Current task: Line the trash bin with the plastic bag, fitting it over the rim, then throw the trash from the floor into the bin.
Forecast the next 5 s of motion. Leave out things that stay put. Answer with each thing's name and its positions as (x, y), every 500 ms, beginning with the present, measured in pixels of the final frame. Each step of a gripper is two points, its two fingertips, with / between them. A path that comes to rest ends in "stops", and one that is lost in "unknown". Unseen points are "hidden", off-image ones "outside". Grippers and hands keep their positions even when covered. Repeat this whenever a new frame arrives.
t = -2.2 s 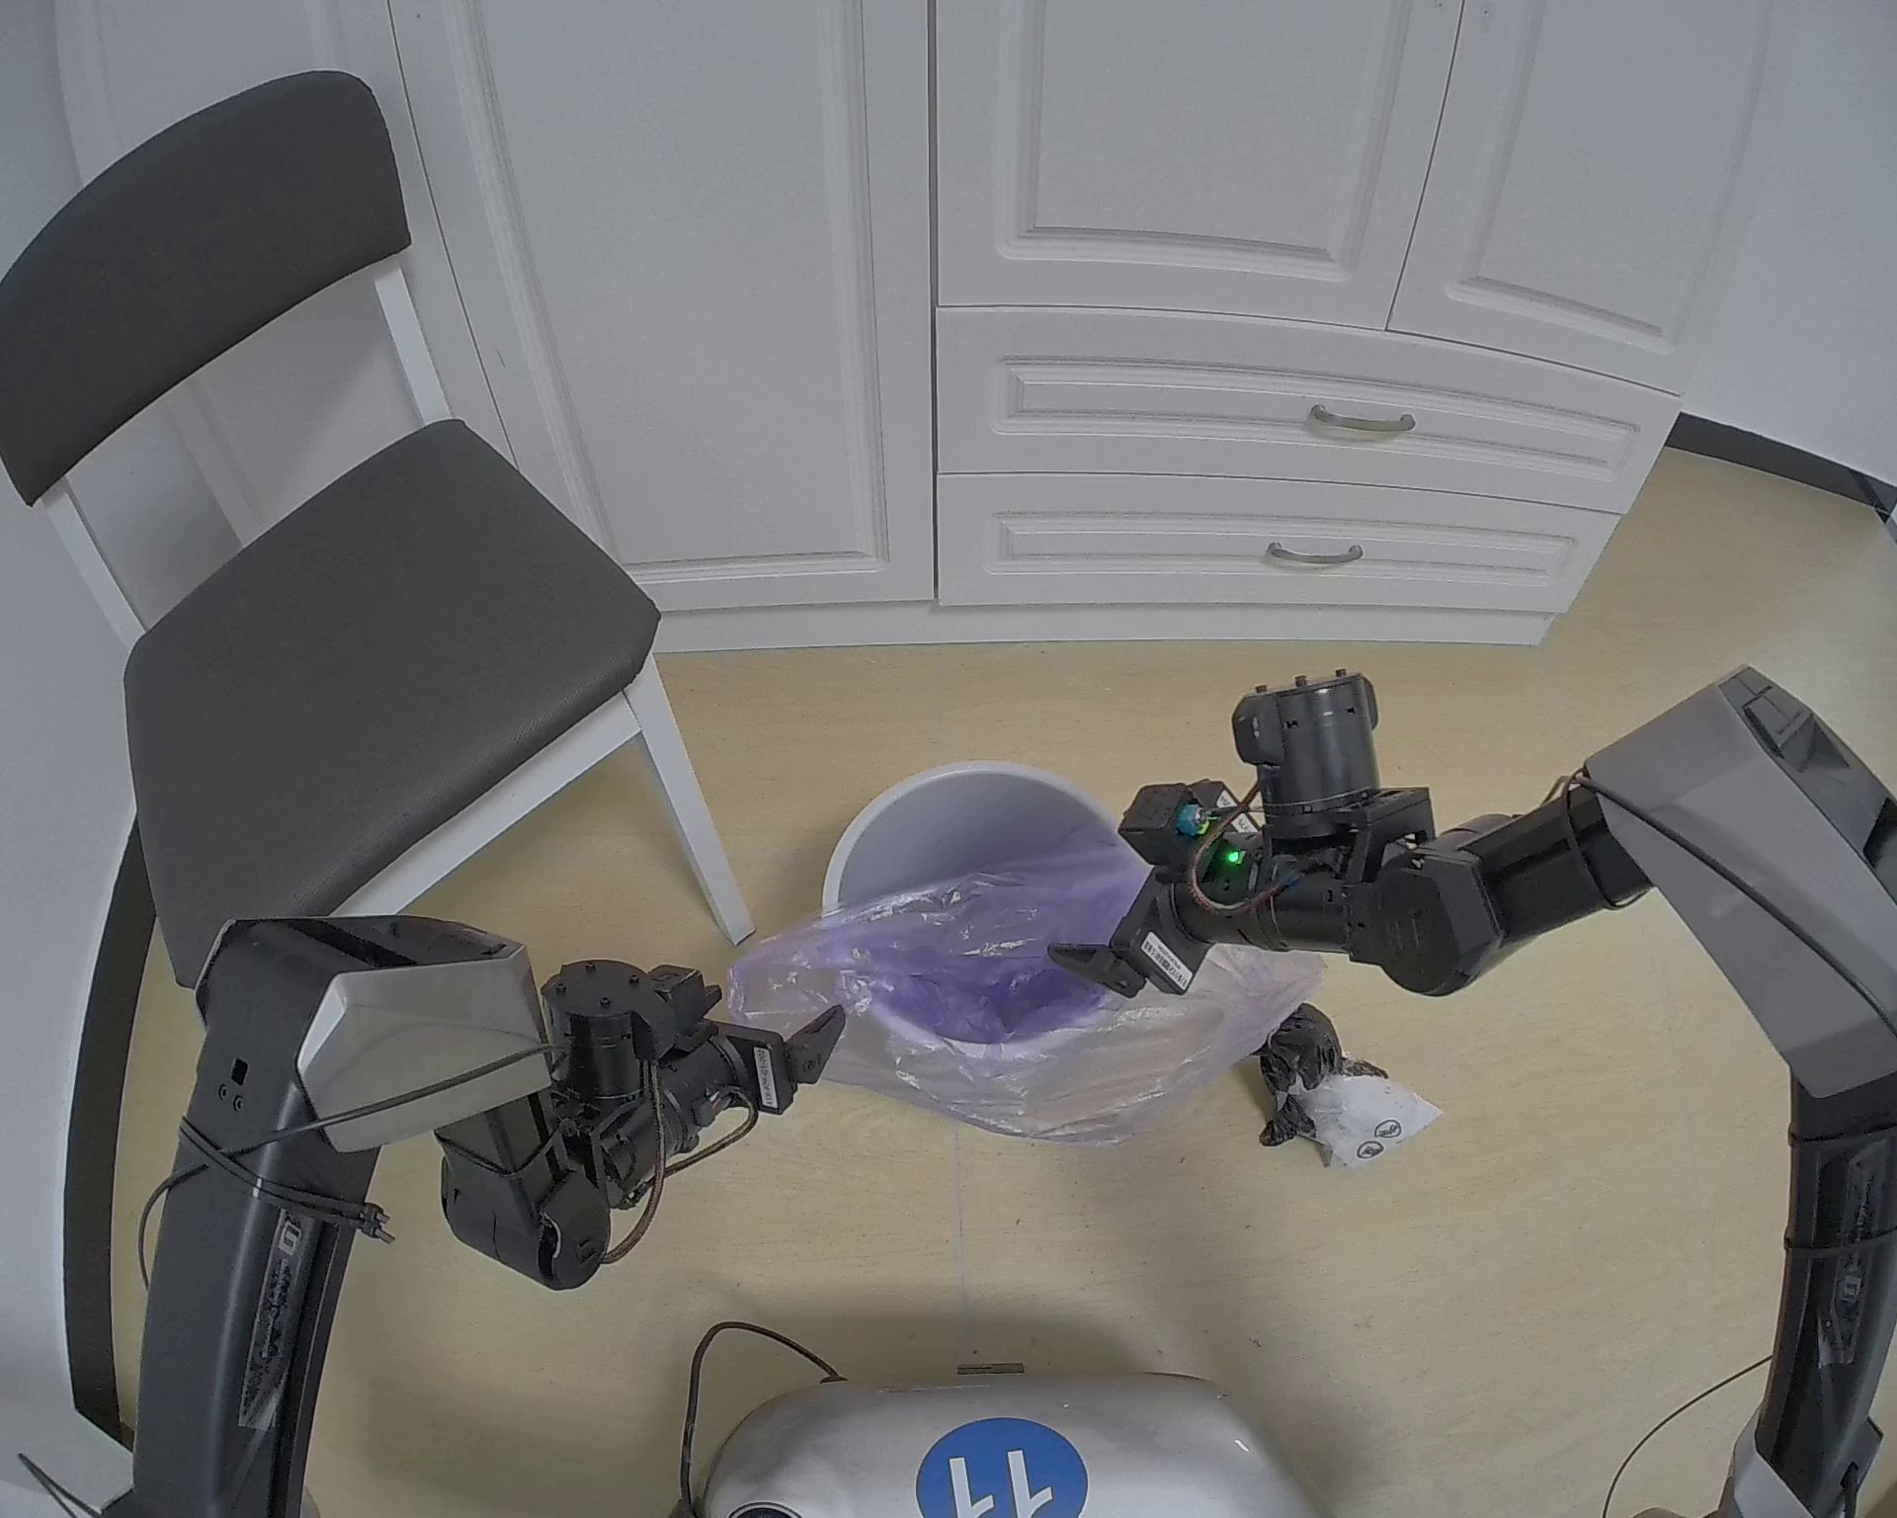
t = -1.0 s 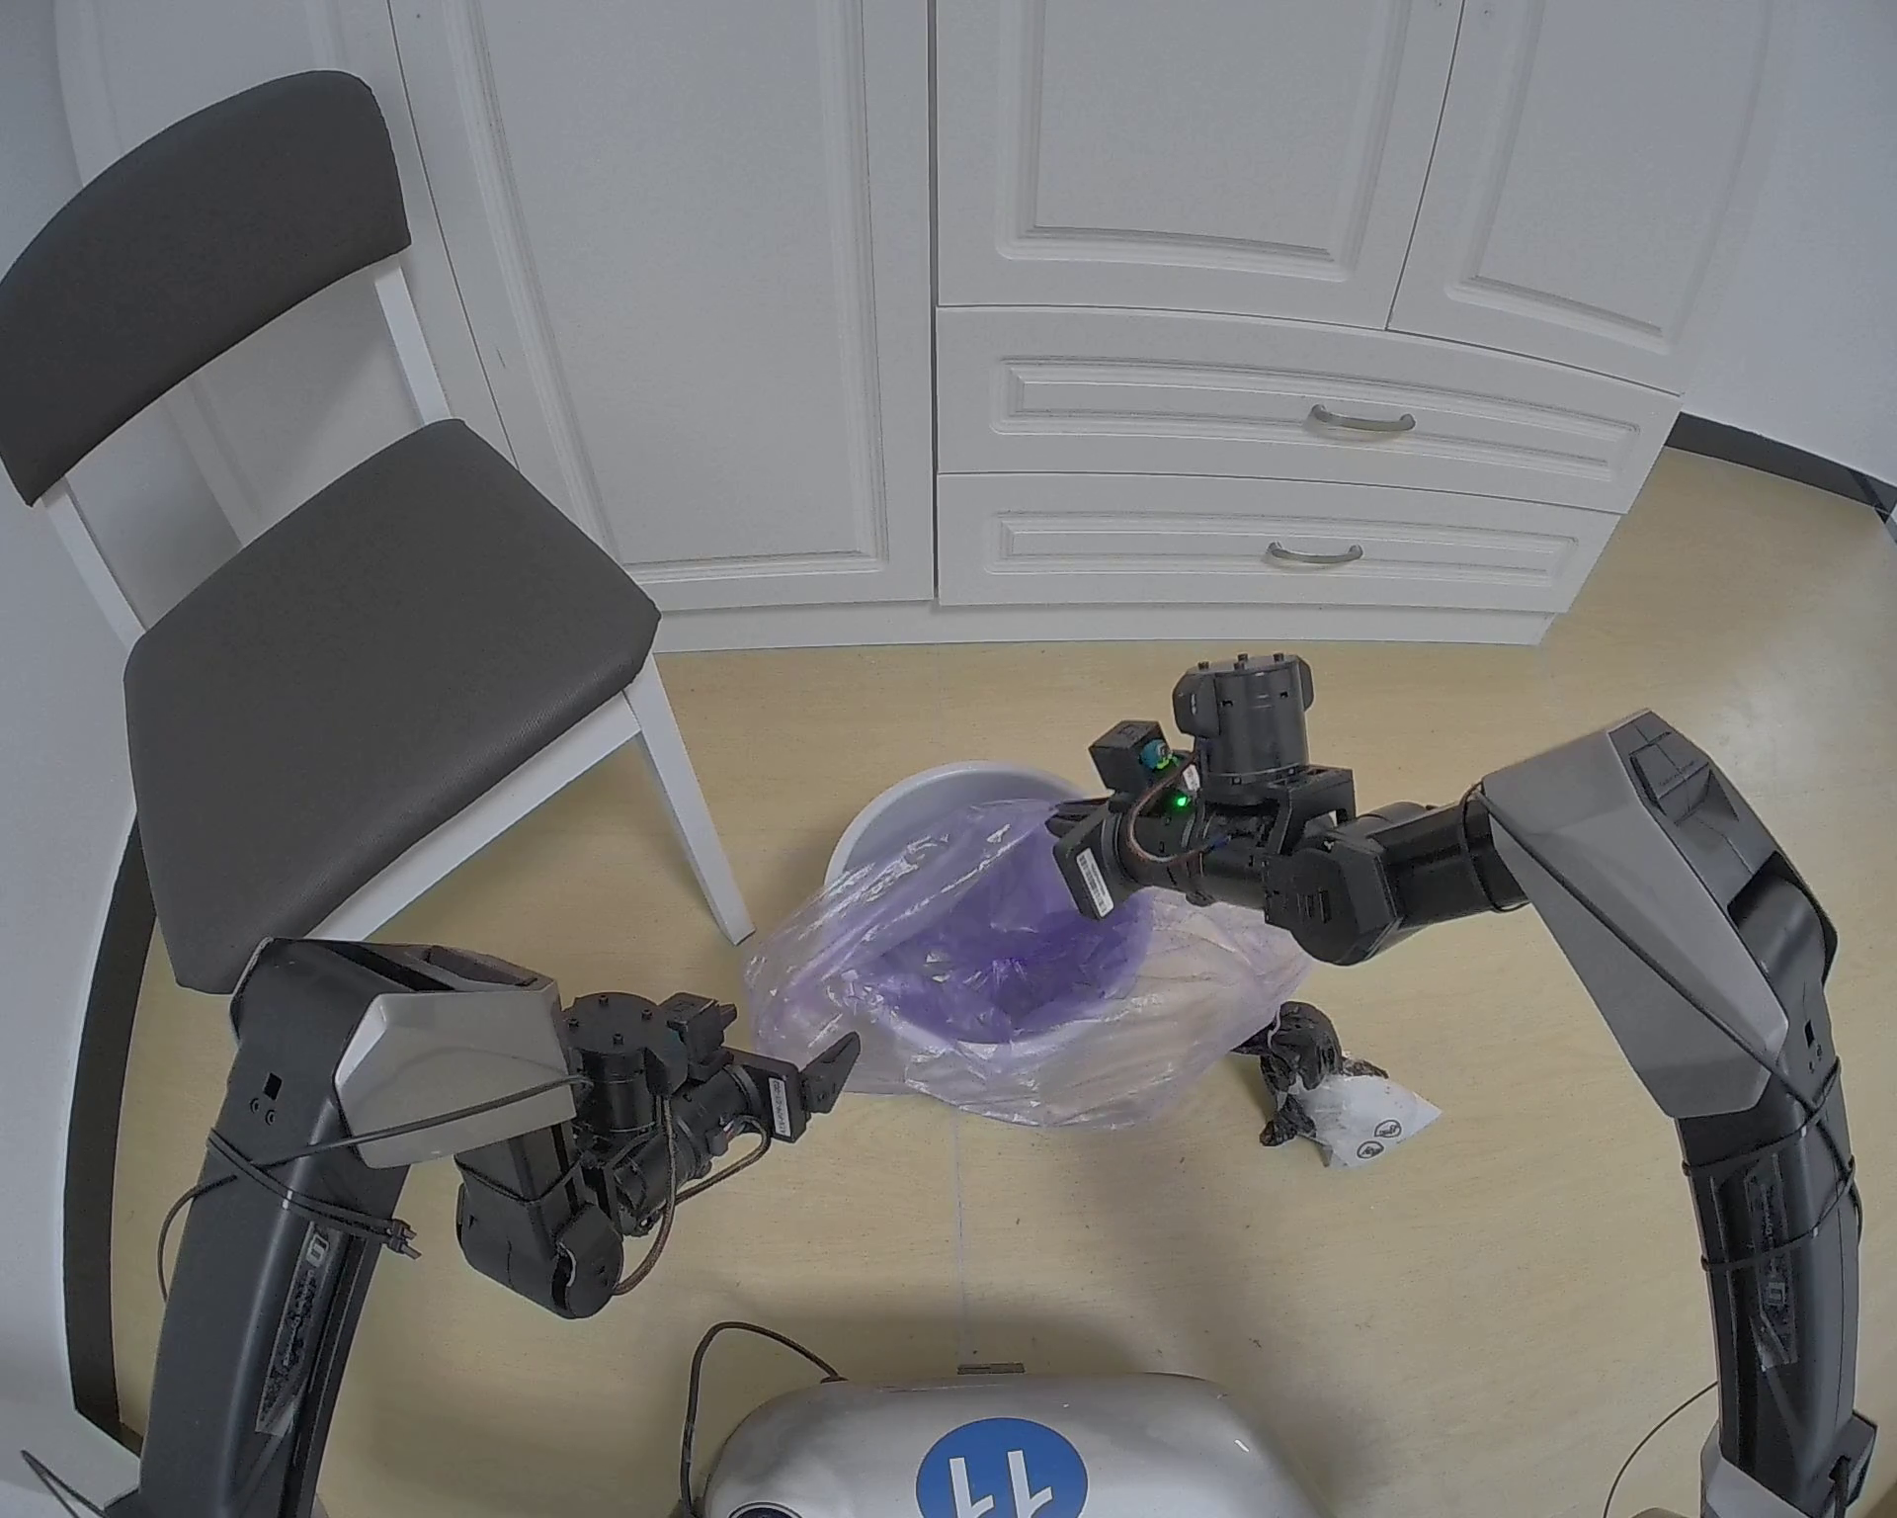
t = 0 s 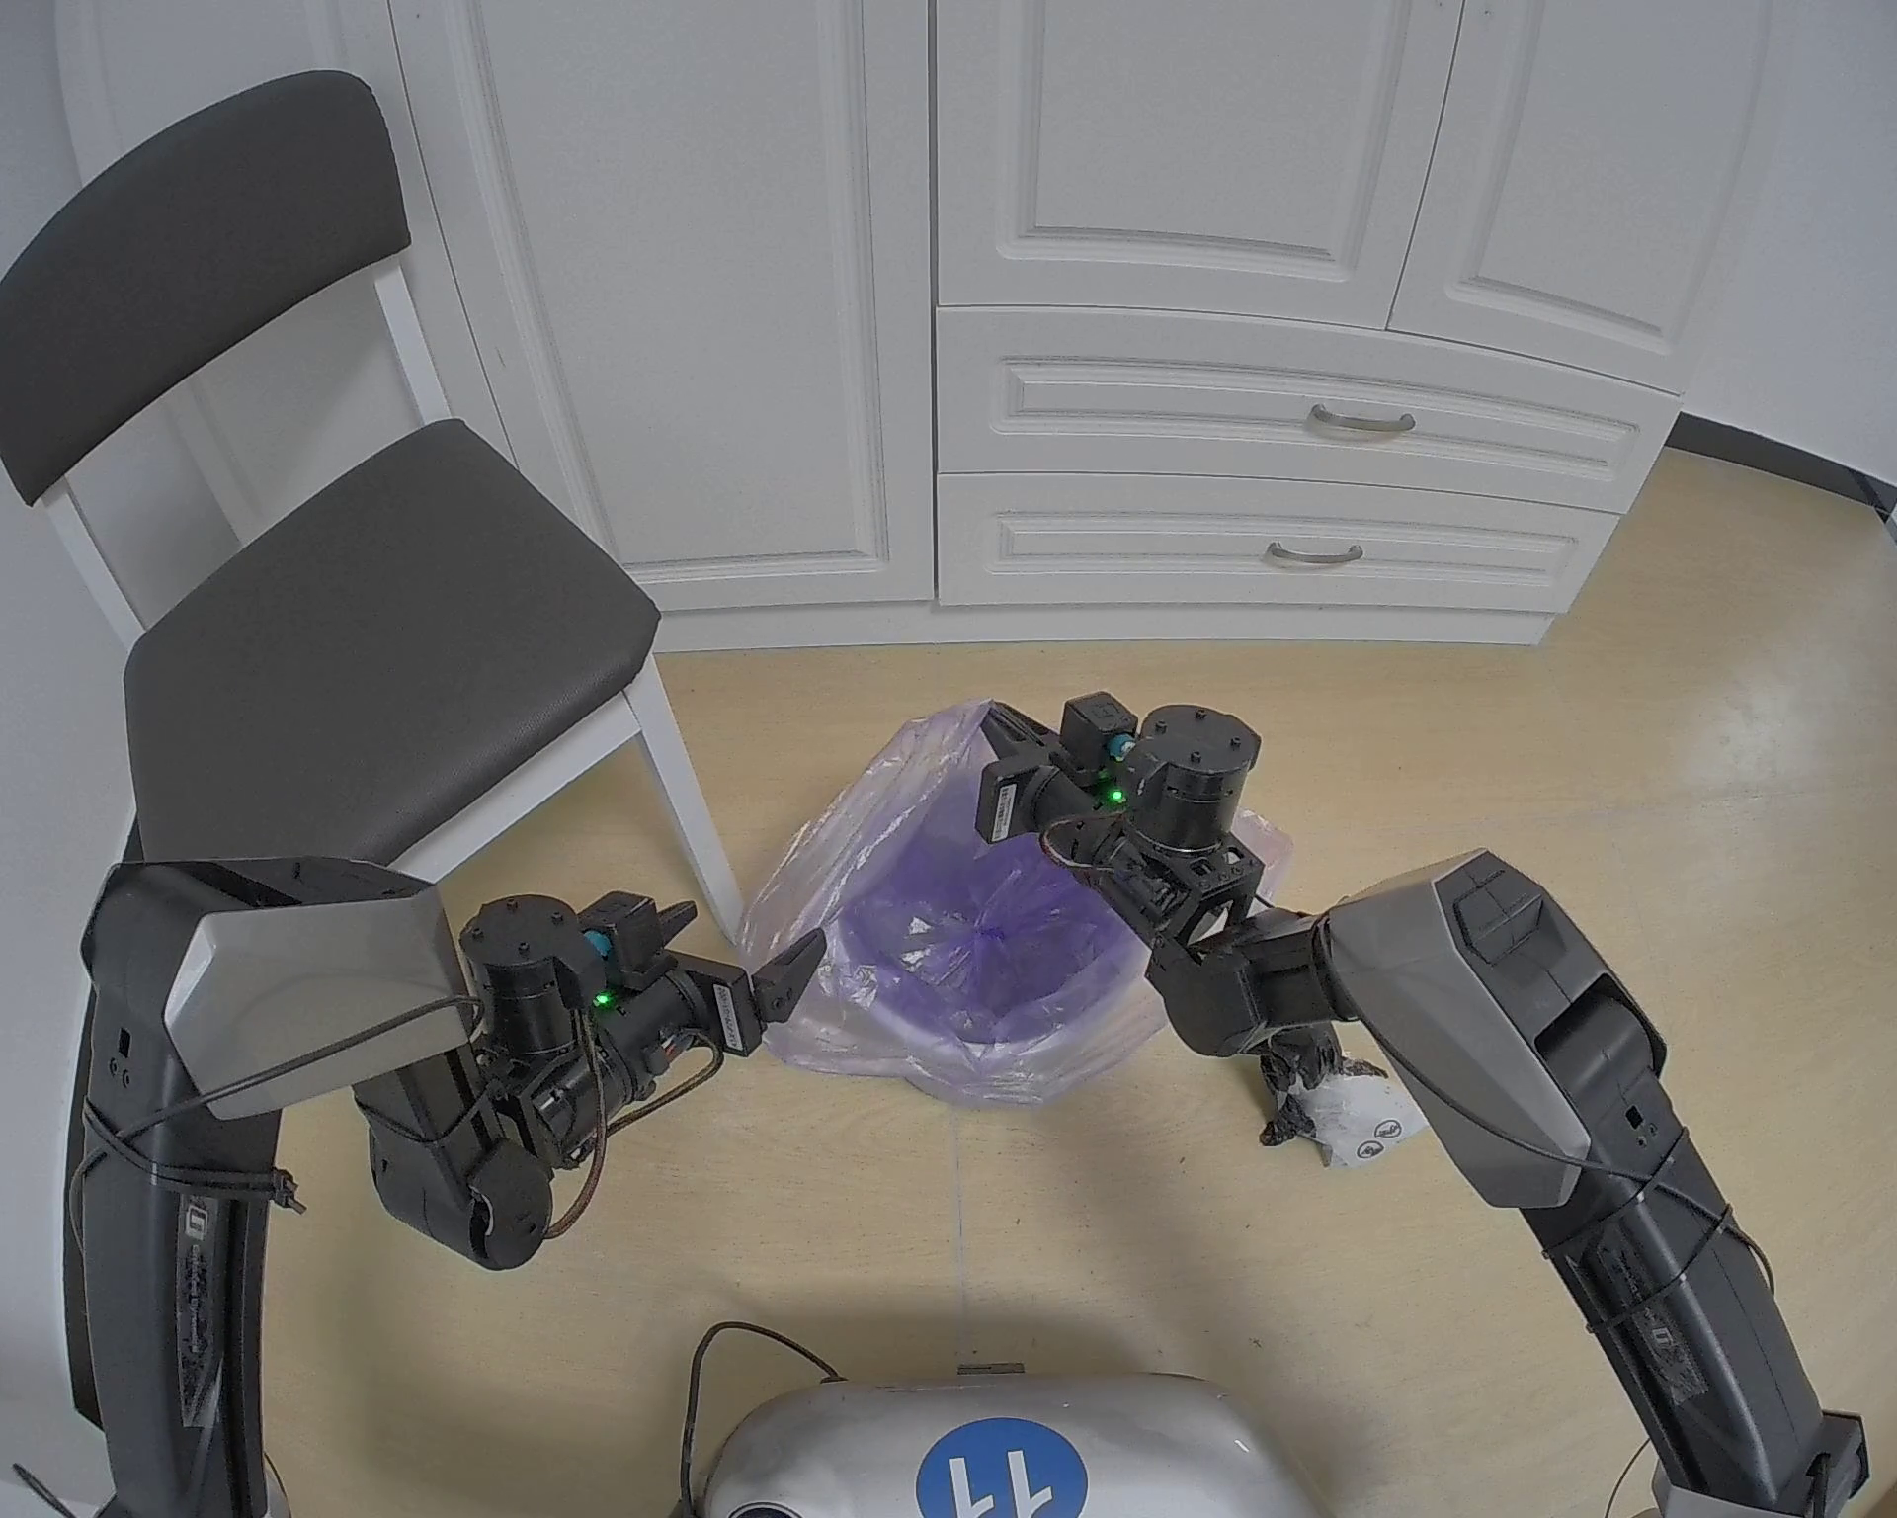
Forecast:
purple plastic bag: (993, 916) (997, 919) (1001, 922) (1002, 922) (1000, 922) (992, 913) (986, 922) (994, 937) (1042, 949) stops
white round trash bin: (984, 919) (984, 919) (984, 919) (984, 919) (984, 919) (984, 919) (988, 923) (1002, 932) (1040, 946) stops
robot's left gripper: (694, 918)/(817, 943) (703, 907)/(827, 933) (738, 905)/(871, 923) (764, 926)/(899, 913) (779, 866)/(913, 854) (738, 828)/(869, 811) (725, 826)/(847, 804) (713, 891)/(833, 867) (750, 889)/(875, 856) (723, 914)/(848, 882) (723, 922)/(851, 891)
robot's right gripper: (985, 712)/(991, 710) (924, 700)/(1035, 672) (969, 805)/(1091, 782) (1126, 850)/(1250, 840) (1149, 817)/(1265, 824) (1148, 786)/(1252, 810) (1165, 782)/(1261, 812) (1184, 819)/(1276, 848) (1219, 800)/(1312, 830) (1227, 904)/(1332, 893) (1256, 974)/(1352, 960)

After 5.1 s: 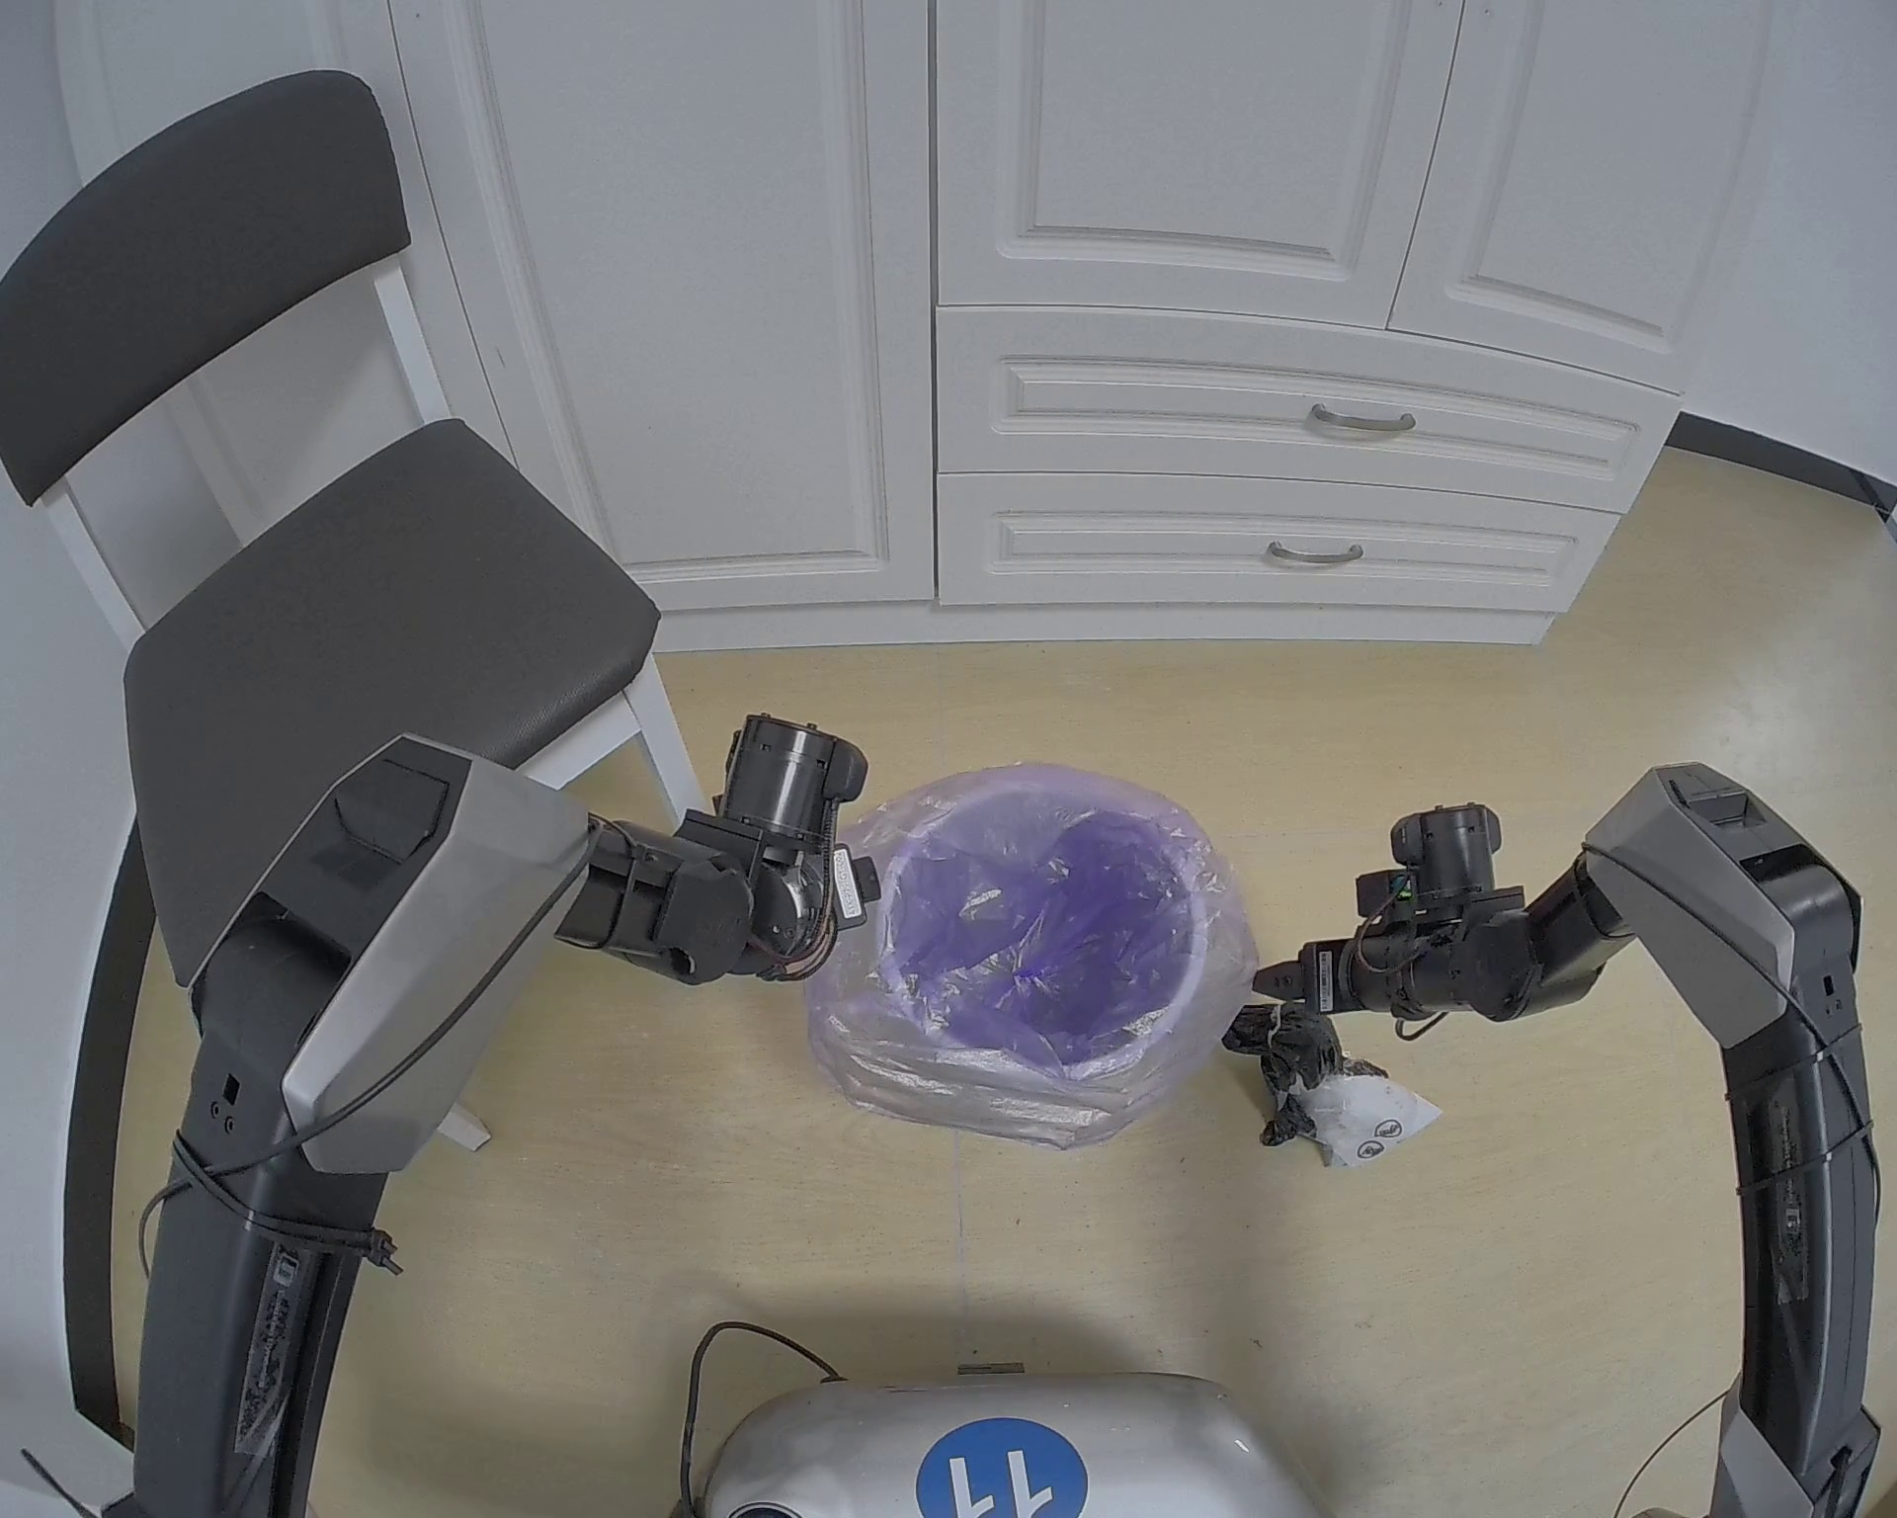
purple plastic bag: (1031, 958) (1031, 958) (1031, 954) (1031, 949) (1020, 952) (1010, 952) (1002, 950) (1007, 963) (999, 968) (1017, 984) (1021, 997)
robot's left gripper: (725, 921)/(853, 888) (729, 918)/(860, 885) (720, 910)/(852, 876) (726, 892)/(858, 856) (775, 867)/(909, 850) (786, 845)/(909, 833) (762, 847)/(877, 825) (781, 827)/(902, 800) (736, 842)/(853, 814) (752, 927)/(863, 905) (750, 943)/(862, 920)
robot's right gripper: (1254, 982)/(1350, 971) (1255, 1006)/(1347, 985) (1221, 1009)/(1312, 978) (1206, 972)/(1298, 974) (1163, 1001)/(1254, 1009) (1165, 1014)/(1257, 1022) (1167, 1017)/(1260, 1025) (1168, 1019)/(1261, 1028) (1170, 1017)/(1263, 1026) (1171, 1017)/(1263, 1025) (1192, 988)/(1284, 1000)

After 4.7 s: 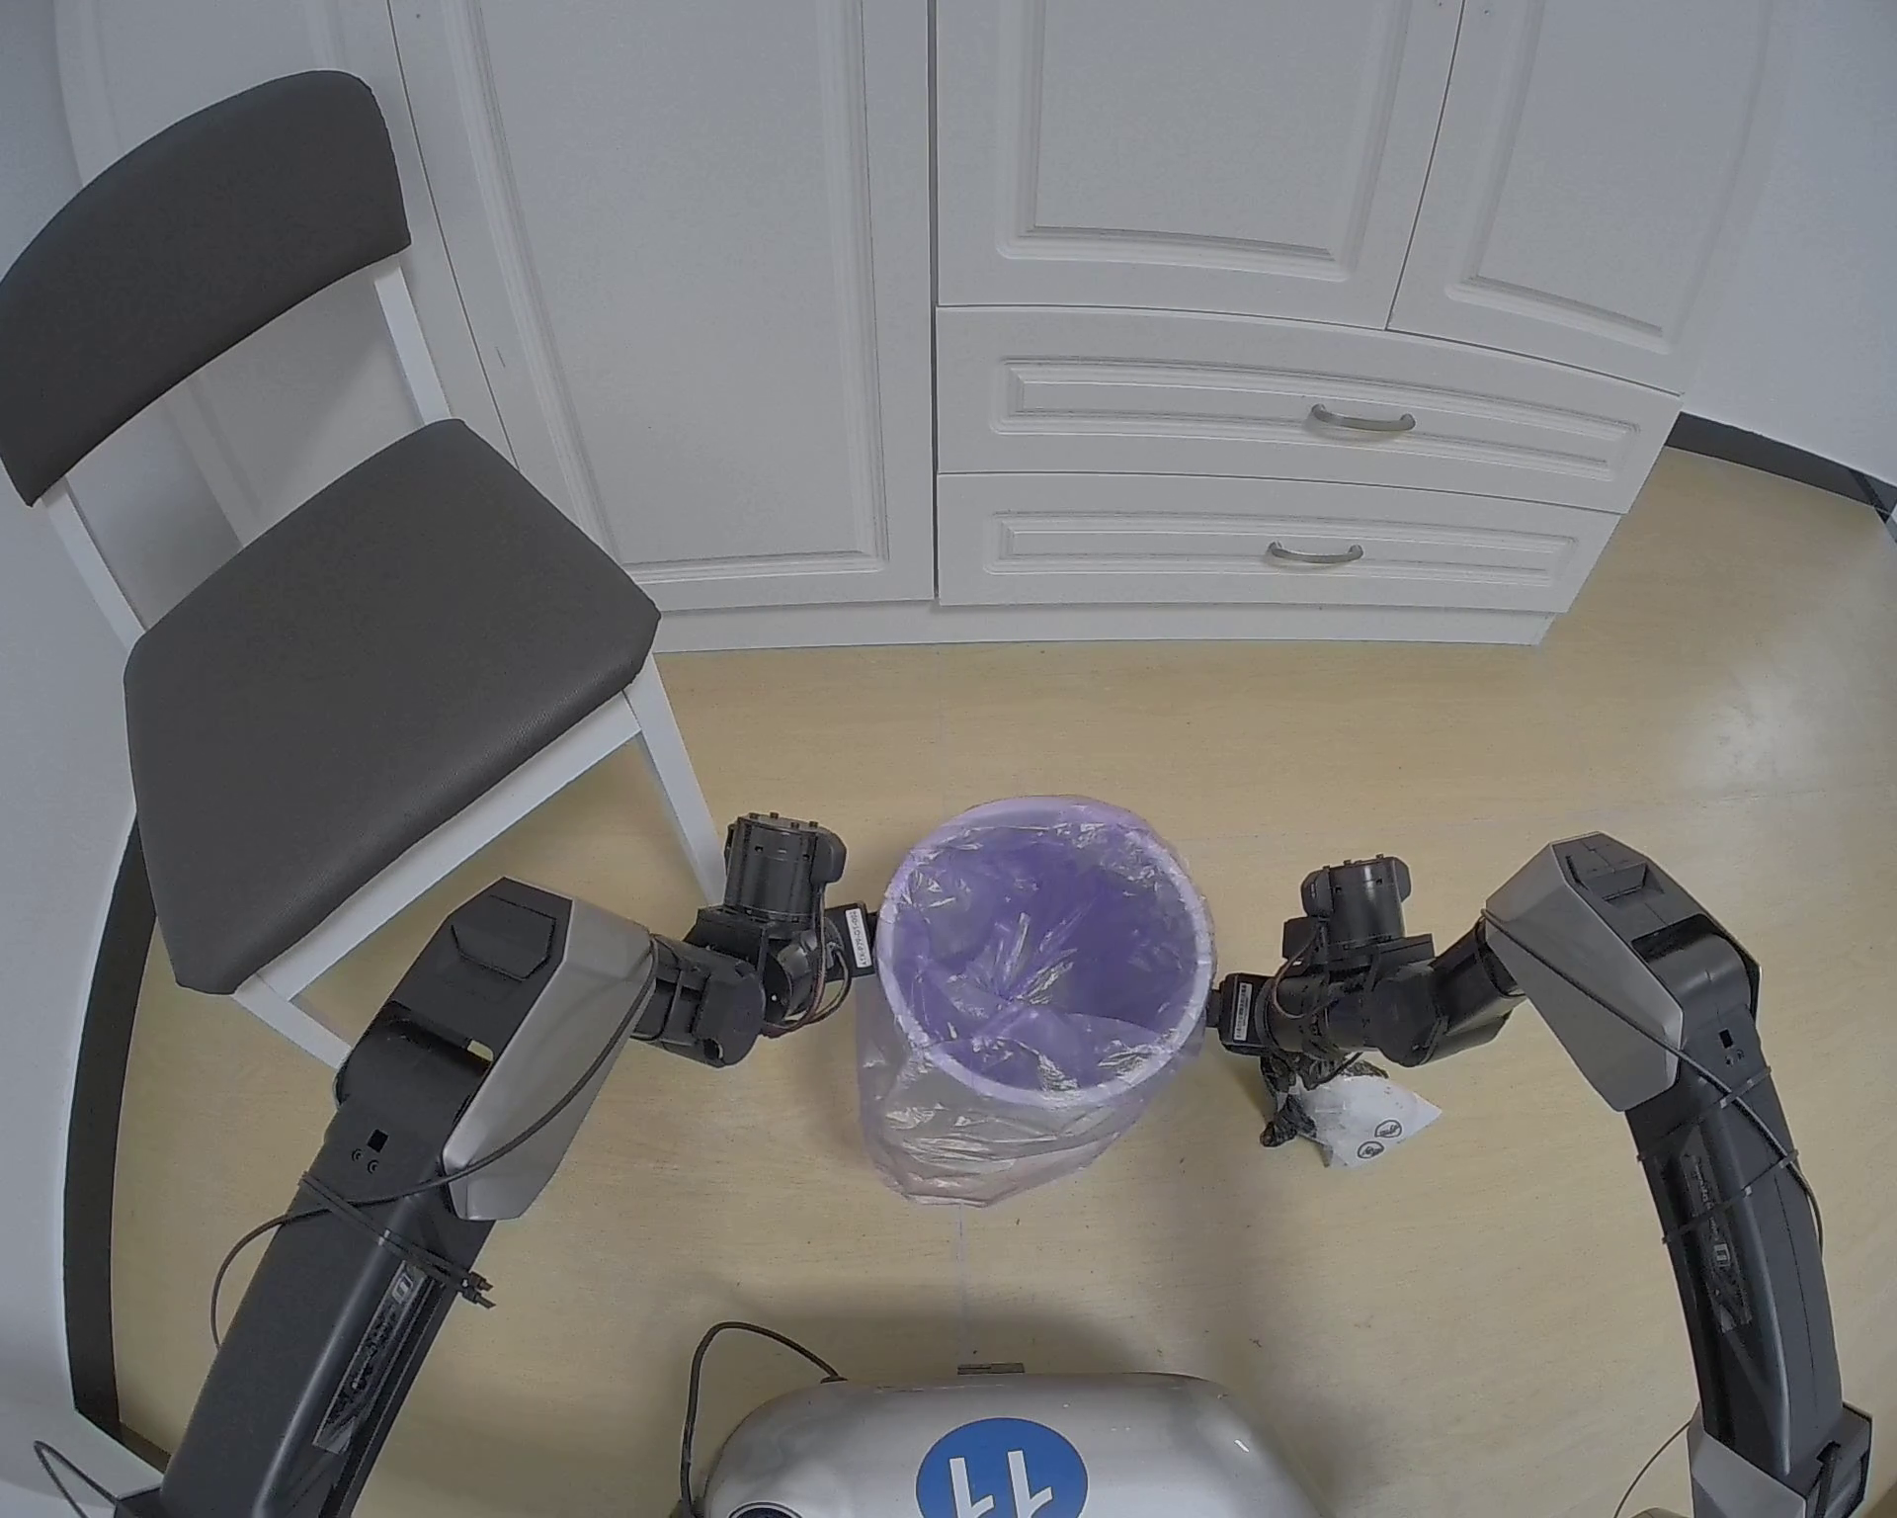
robot's left gripper: (767, 946)/(879, 924) (717, 938)/(832, 912) (700, 908)/(832, 894) (923, 920)/(947, 925) (994, 991)/(1002, 993) (962, 1037)/(968, 1039) (973, 991)/(980, 993) (997, 924)/(1023, 932) (861, 918)/(1023, 964) (686, 919)/(861, 956) (472, 930)/(636, 953)
robot's right gripper: (1175, 1011)/(1267, 1021) (1202, 975)/(1295, 987) (1281, 927)/(1297, 927) (1339, 896)/(1344, 896) (1380, 876)/(1384, 875) (1383, 887)/(1388, 886) (1382, 896)/(1387, 896) (1389, 921)/(1393, 919) (1379, 934)/(1428, 918) (1390, 958)/(1484, 925) (1446, 1046)/(1558, 1016)

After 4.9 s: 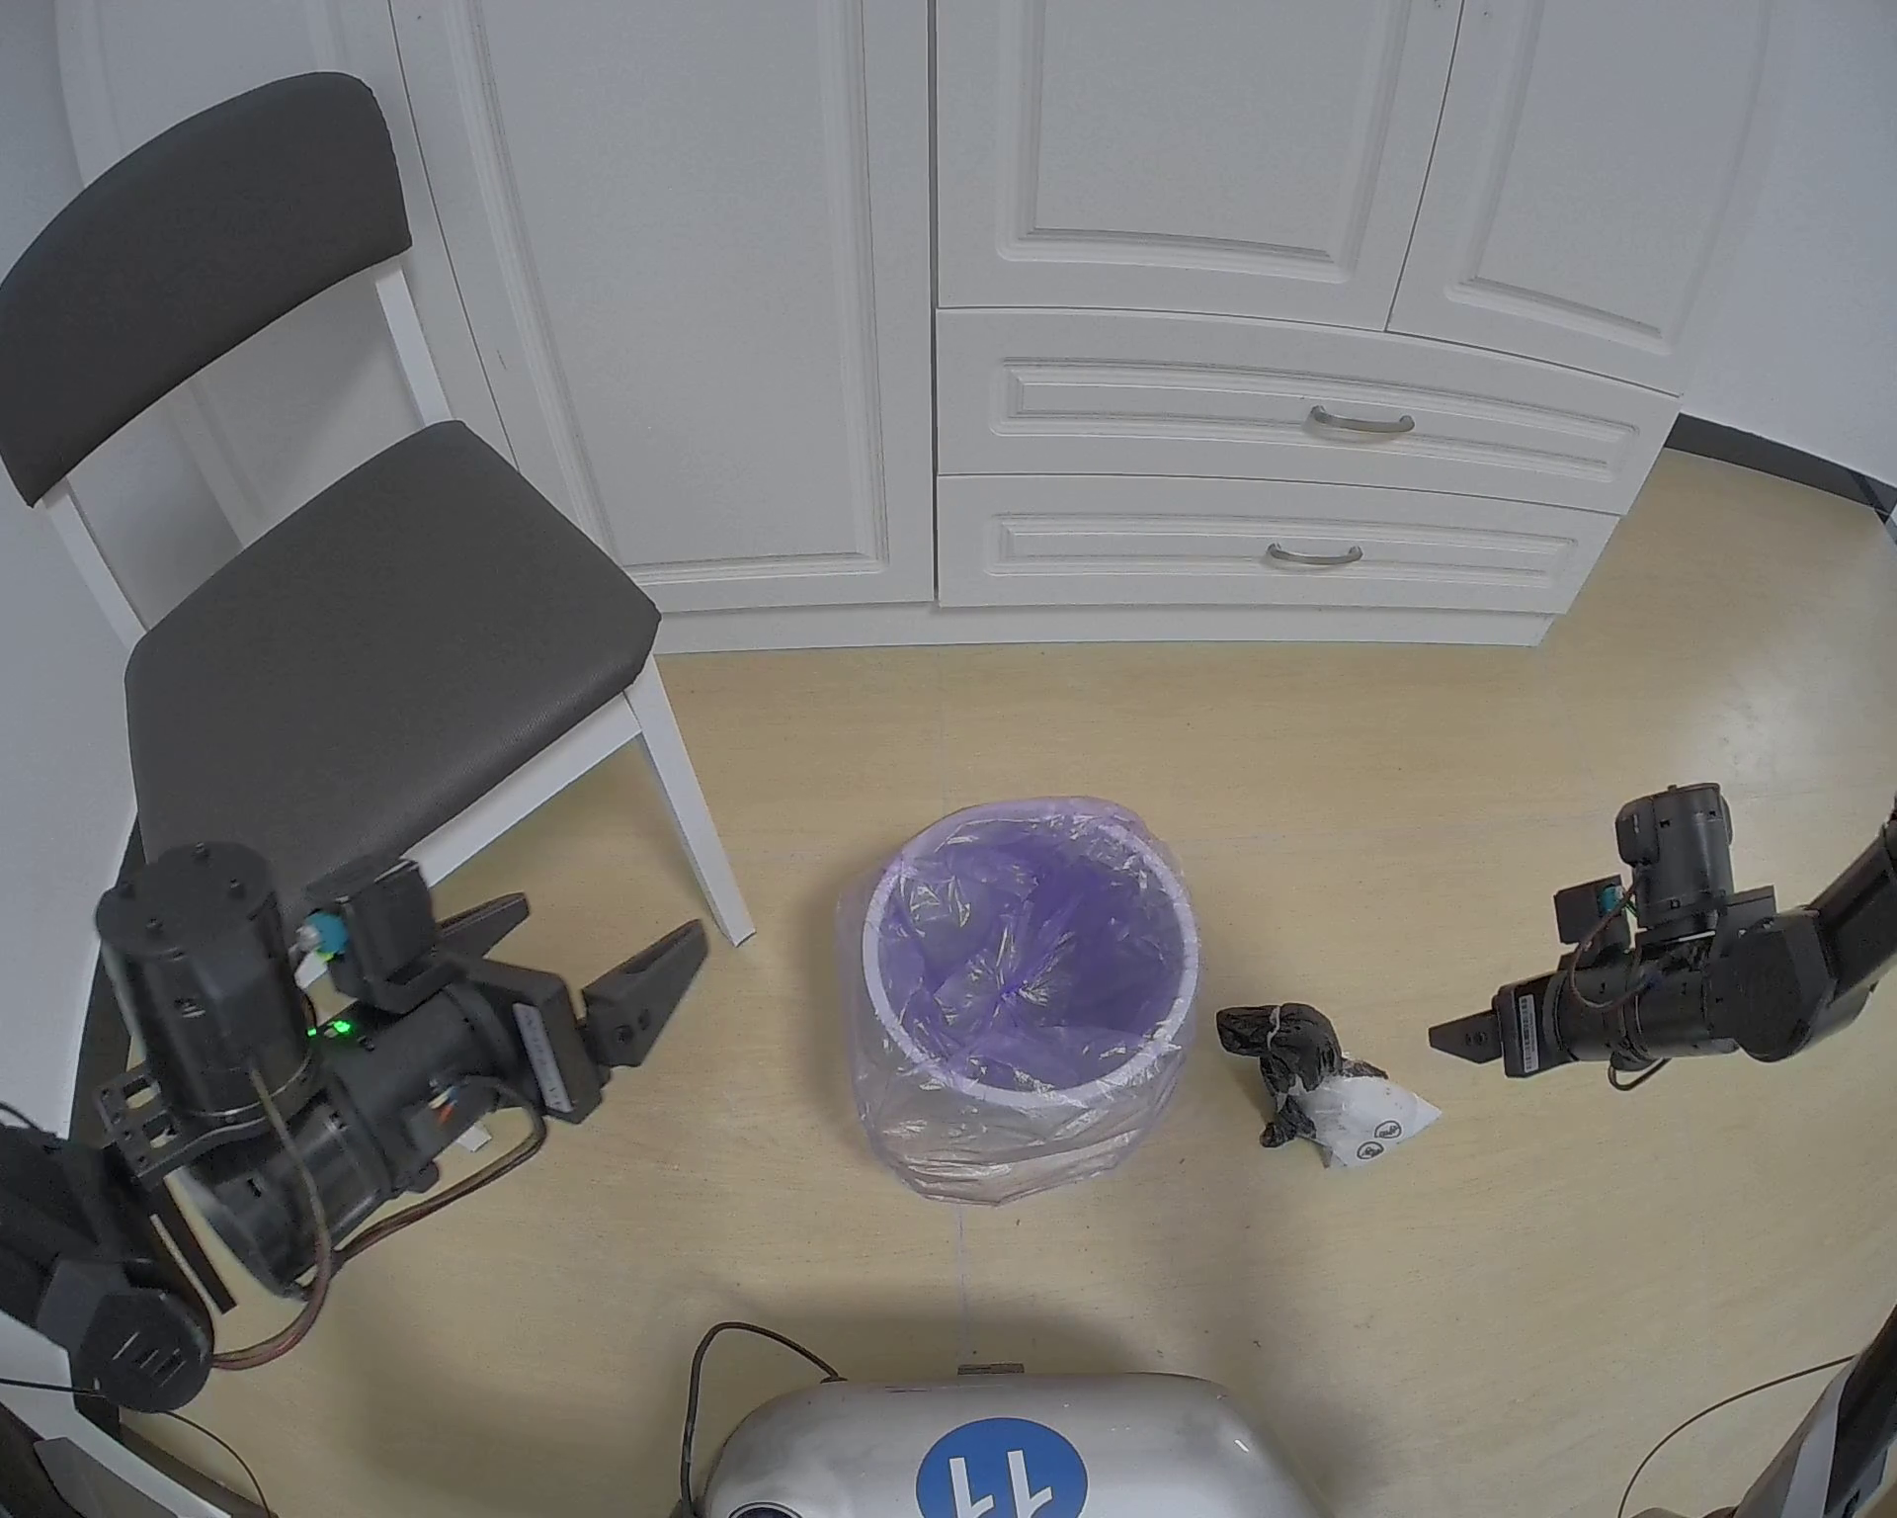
robot's left gripper: (527, 917)/(697, 944) (292, 944)/(440, 960) (161, 897)/(304, 934) (168, 826)/(319, 849) (230, 871)/(378, 887) (295, 933)/(443, 955) (326, 942)/(474, 964) (351, 942)/(501, 967) (330, 920)/(482, 943) (306, 950)/(459, 971) (261, 932)/(416, 941)
robot's right gripper: (1439, 1037)/(1548, 1004) (1498, 1063)/(1627, 1043) (1543, 1003)/(1677, 970) (1520, 914)/(1635, 864) (1512, 839)/(1625, 801) (1488, 869)/(1602, 840) (1329, 867)/(1444, 856) (1275, 978)/(1381, 972) (1283, 972)/(1387, 970) (1273, 876)/(1372, 893) (1240, 870)/(1332, 896)

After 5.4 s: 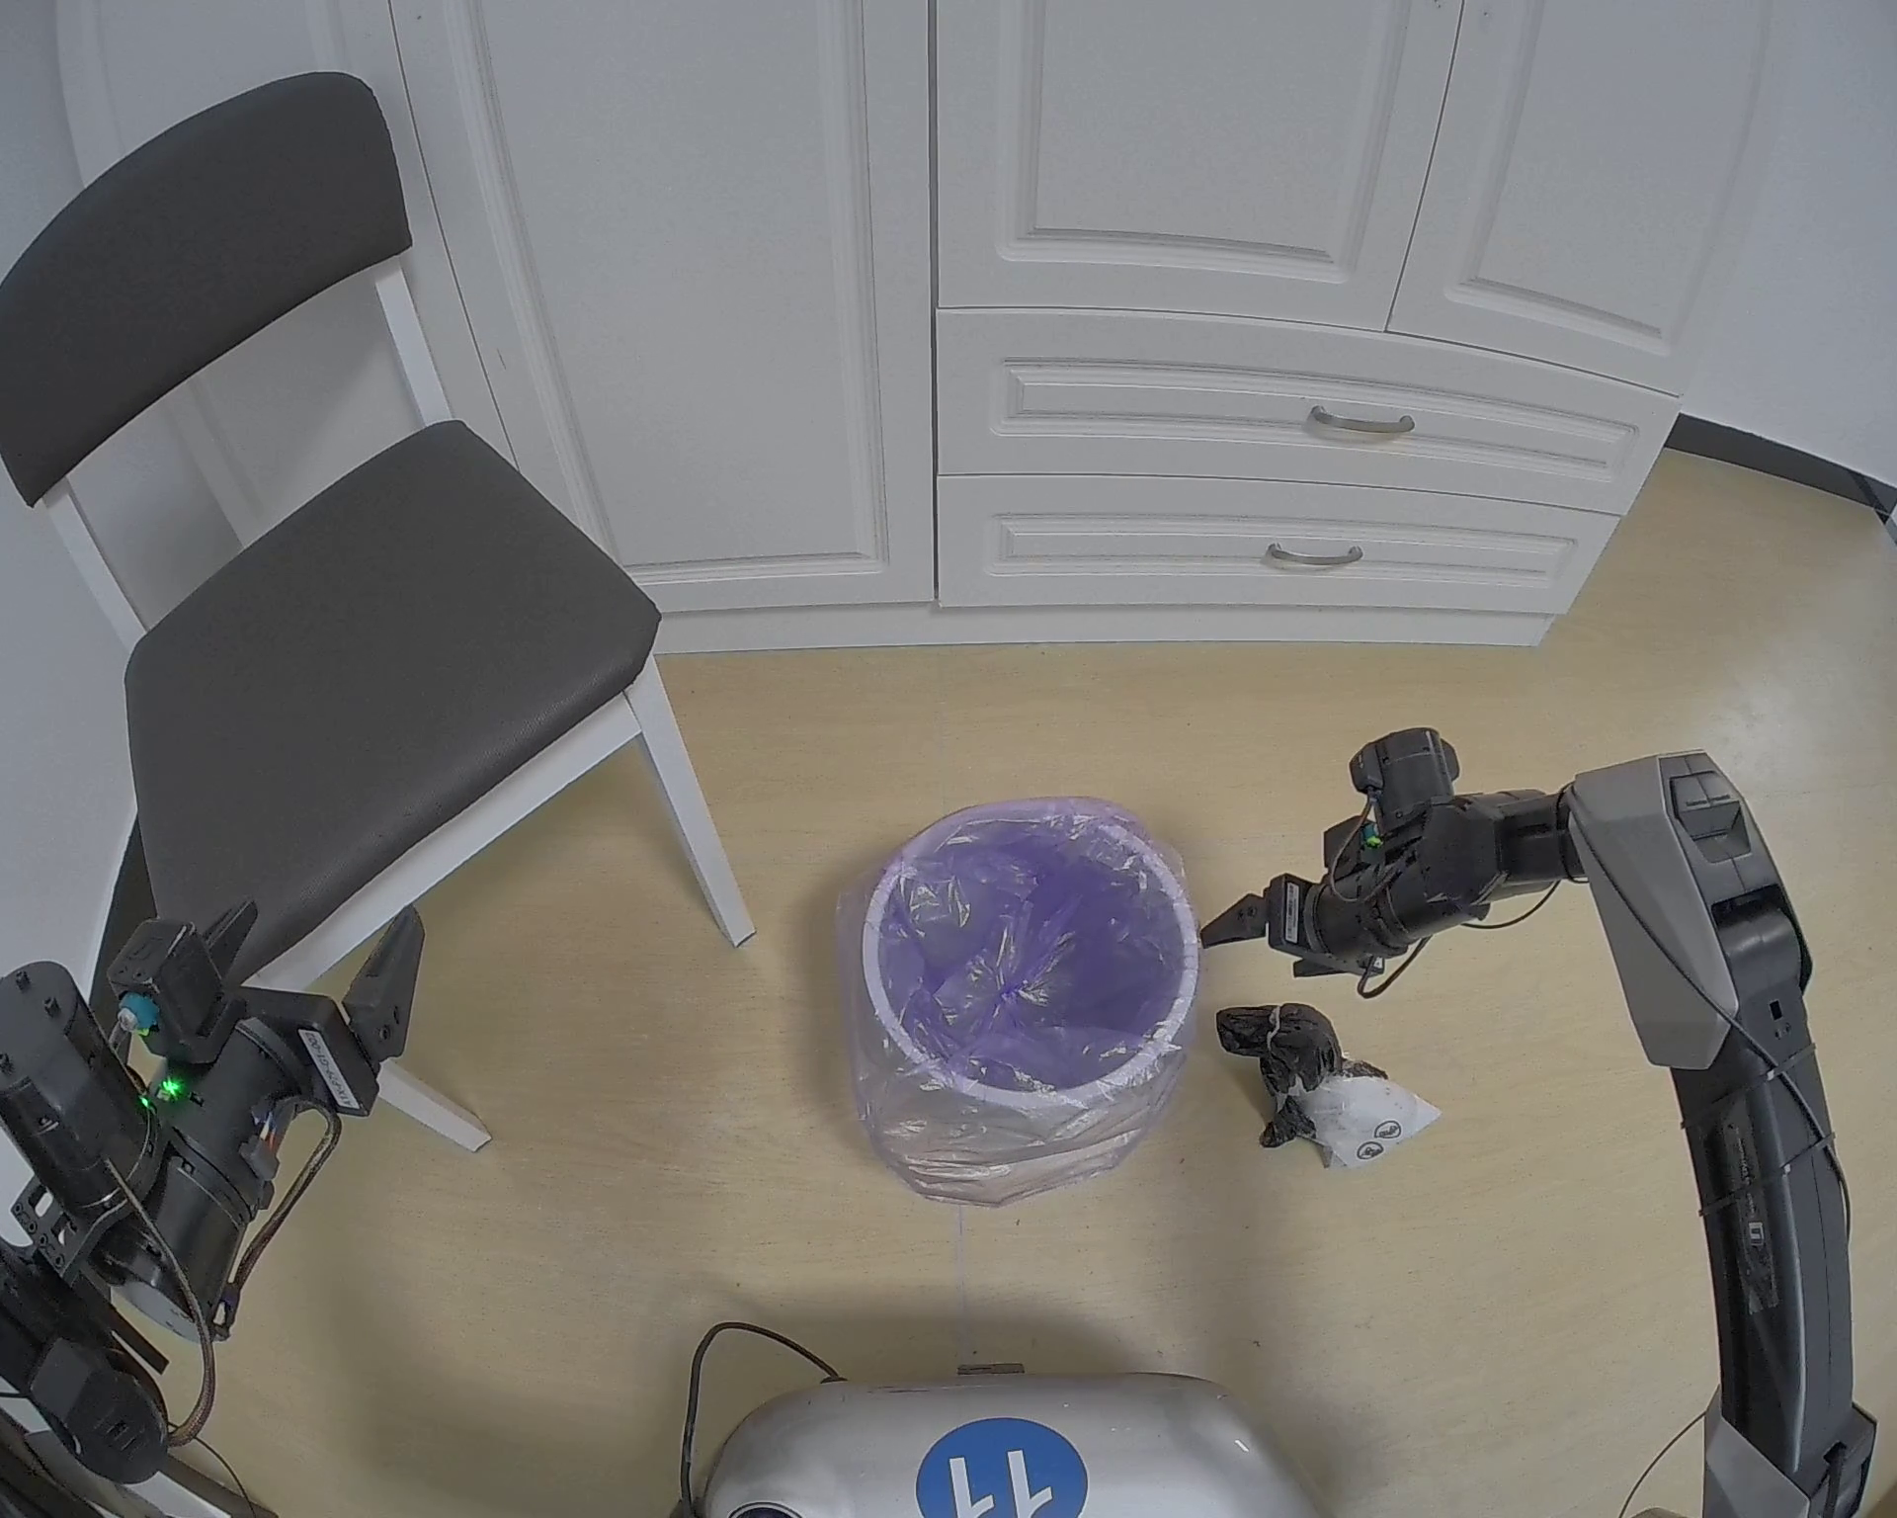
robot's left gripper: (257, 917)/(413, 927) (256, 911)/(412, 918) (302, 922)/(461, 933) (322, 943)/(484, 957) (320, 957)/(484, 969) (361, 977)/(528, 999) (368, 985)/(537, 1008) (406, 1017)/(575, 1046) (535, 975)/(695, 994) (602, 1009)/(735, 1033) (625, 1031)/(751, 1033)
robot's right gripper: (1209, 941)/(1297, 967) (1159, 1009)/(1252, 1016) (1177, 1030)/(1272, 1033) (1240, 937)/(1334, 946) (1304, 874)/(1398, 881) (1333, 836)/(1429, 840) (1346, 816)/(1441, 819) (1360, 819)/(1456, 816) (1389, 835)/(1486, 830) (1480, 911)/(1583, 929) (1582, 897)/(1678, 937)

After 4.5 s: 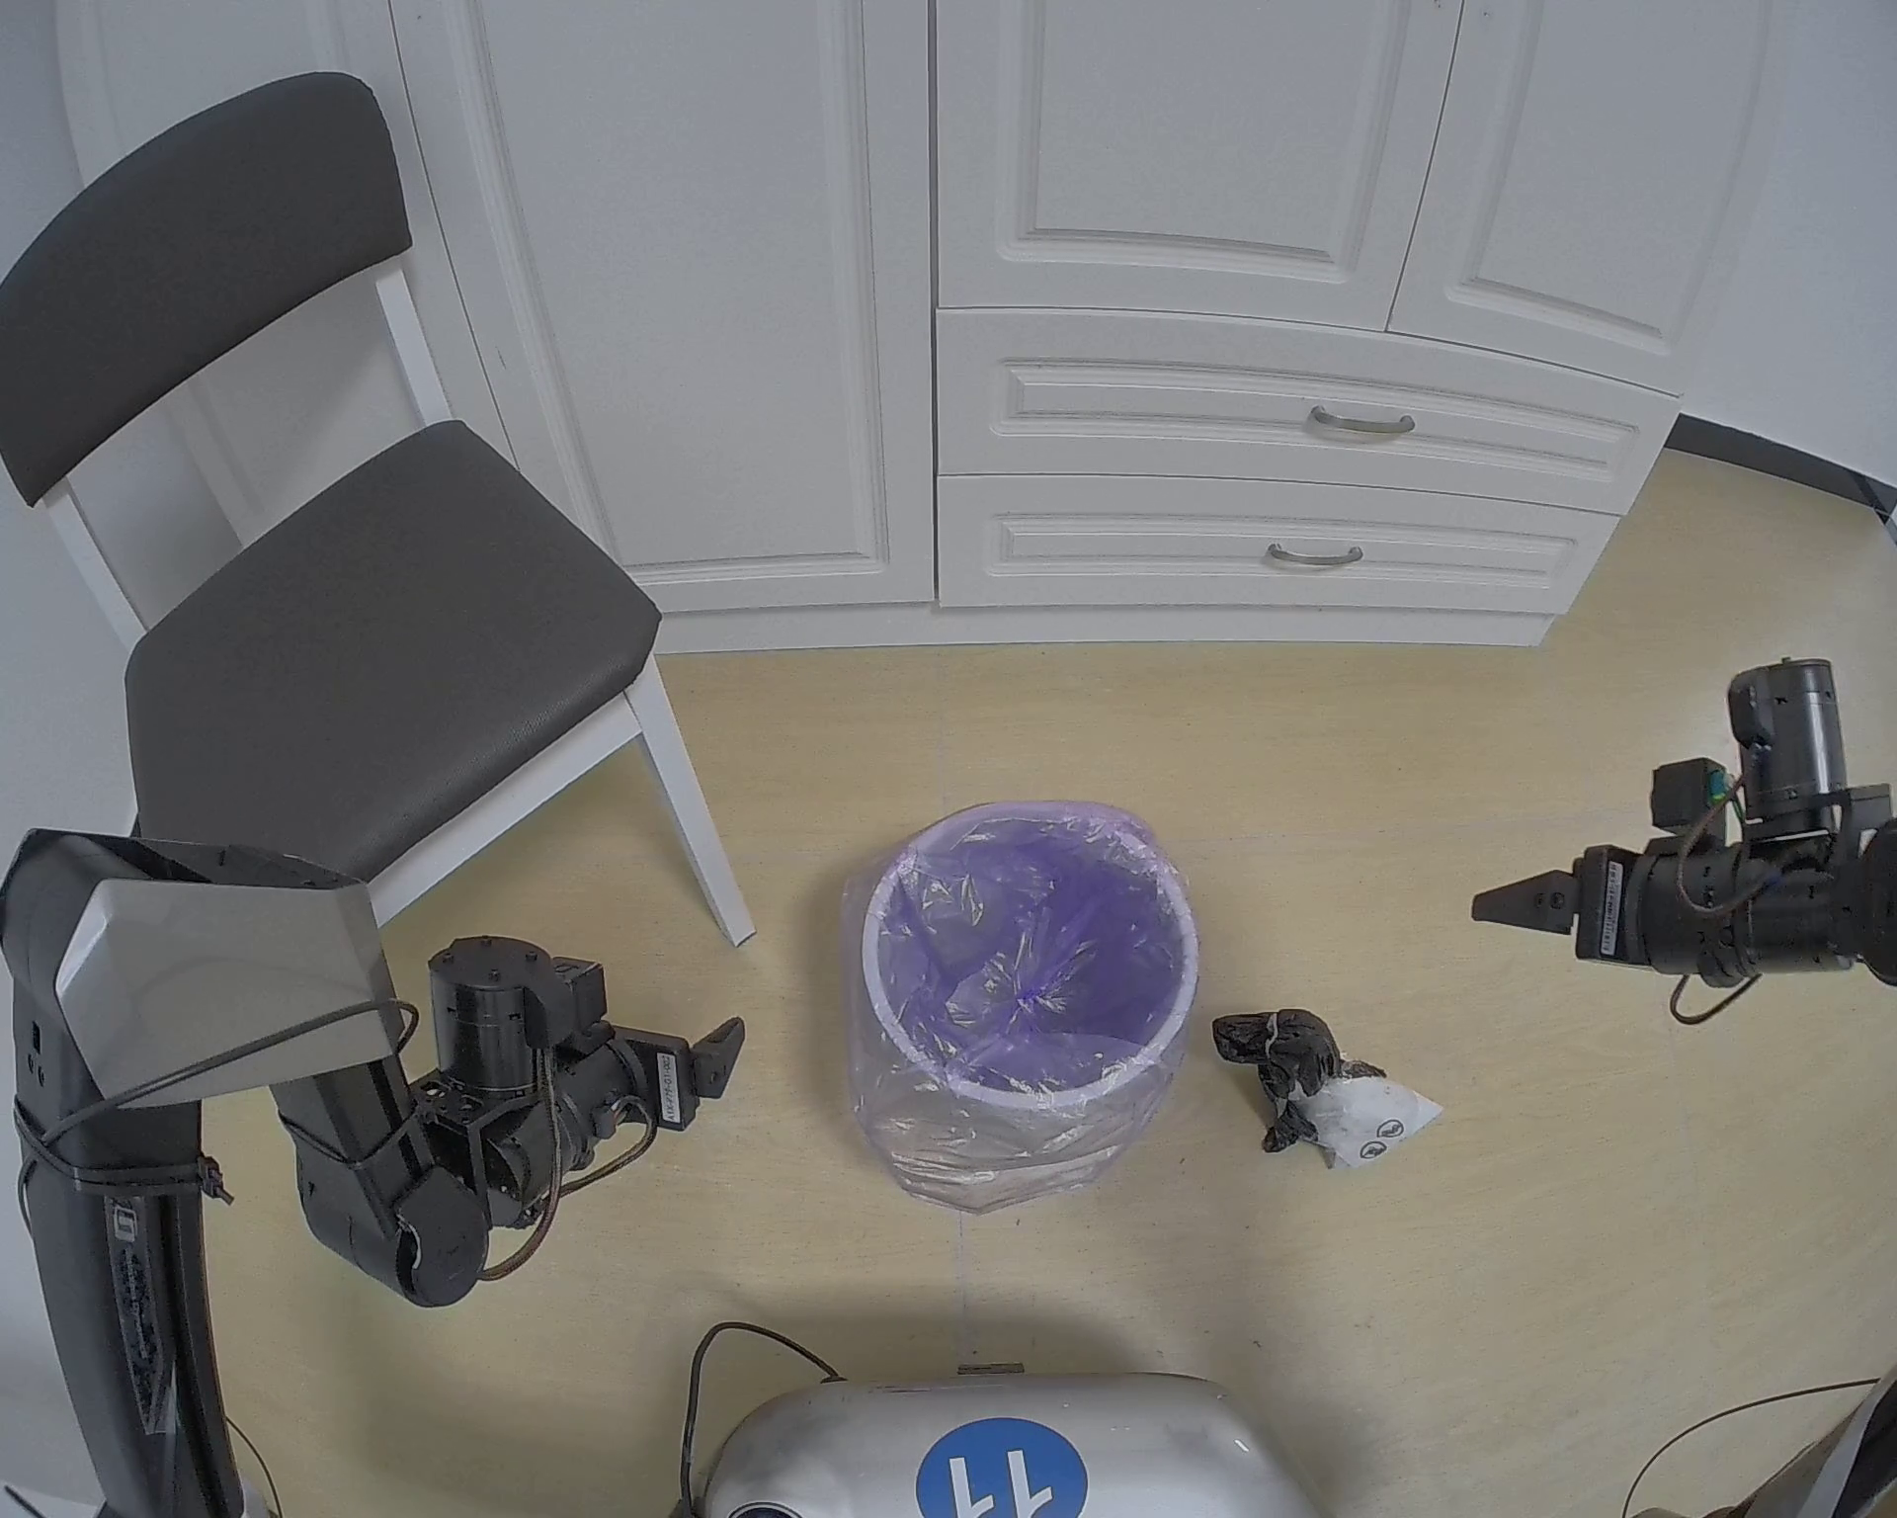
robot's left gripper: (602, 1009)/(735, 1033) (625, 1031)/(751, 1033) (652, 1027)/(776, 1028) (652, 1034)/(771, 1035) (656, 1062)/(774, 1065) (659, 1075)/(775, 1078) (652, 1061)/(765, 1087) (708, 1018)/(795, 1069) (778, 956)/(860, 1012) (818, 966)/(885, 1028) (850, 993)/(853, 996)
robot's right gripper: (1480, 911)/(1583, 929) (1582, 897)/(1678, 937) (1605, 875)/(1699, 915) (1592, 890)/(1687, 927) (1554, 926)/(1656, 958) (1519, 963)/(1627, 987) (1511, 962)/(1620, 985) (1498, 974)/(1607, 996) (1478, 998)/(1590, 1017) (1449, 1039)/(1563, 1055) (1441, 1052)/(1556, 1067)

